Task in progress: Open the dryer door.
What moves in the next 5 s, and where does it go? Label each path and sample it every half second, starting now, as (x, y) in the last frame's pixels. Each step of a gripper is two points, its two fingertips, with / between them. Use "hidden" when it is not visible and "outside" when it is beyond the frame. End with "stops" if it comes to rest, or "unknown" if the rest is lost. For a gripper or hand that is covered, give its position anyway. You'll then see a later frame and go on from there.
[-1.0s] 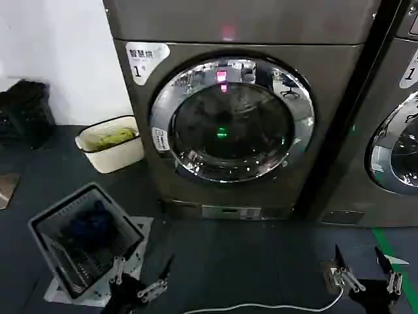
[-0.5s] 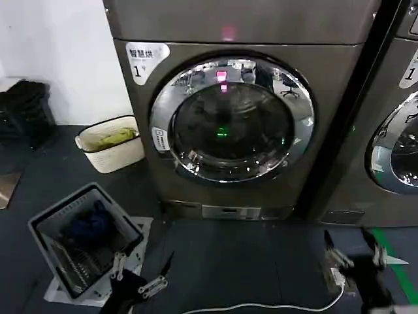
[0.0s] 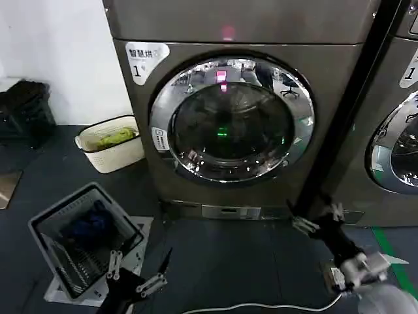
round chrome-rimmed dryer door: (232, 121) (232, 121) (232, 121) (232, 121) (232, 121) (232, 122) (230, 124) (229, 127) (230, 142) (240, 157) (245, 164)
left gripper: (136, 234)/(172, 247) (135, 232)/(172, 247) (134, 231)/(170, 246) (134, 231)/(170, 246) (133, 229)/(169, 245) (129, 228)/(166, 243) (118, 225)/(156, 239) (107, 222)/(146, 235) (106, 181)/(135, 197) (118, 154)/(139, 174) (166, 155)/(181, 179)
right gripper: (287, 200)/(322, 192) (257, 179)/(281, 163) (230, 166)/(257, 152) (204, 162)/(227, 144) (176, 161)/(198, 140) (157, 161)/(177, 140) (151, 169)/(169, 144) (145, 177)/(162, 148) (167, 211)/(175, 175) (187, 232)/(195, 190) (248, 221)/(265, 185)

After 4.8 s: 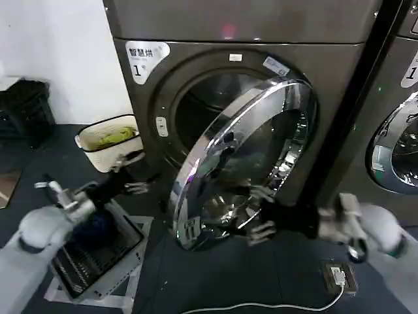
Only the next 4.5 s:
round chrome-rimmed dryer door: (243, 162) (247, 167) (276, 191) (337, 186) (386, 180) (390, 166) stops
left gripper: (144, 152)/(161, 175) (199, 159)/(210, 185) (256, 169)/(263, 207) (300, 167)/(308, 207) (340, 167)/(349, 206) (347, 172)/(364, 203) (253, 192)/(269, 223) (140, 202)/(165, 217) (97, 211)/(111, 226) (82, 216)/(92, 226)
right gripper: (210, 226)/(223, 189) (306, 212)/(327, 179) outside outside outside outside outside outside outside outside

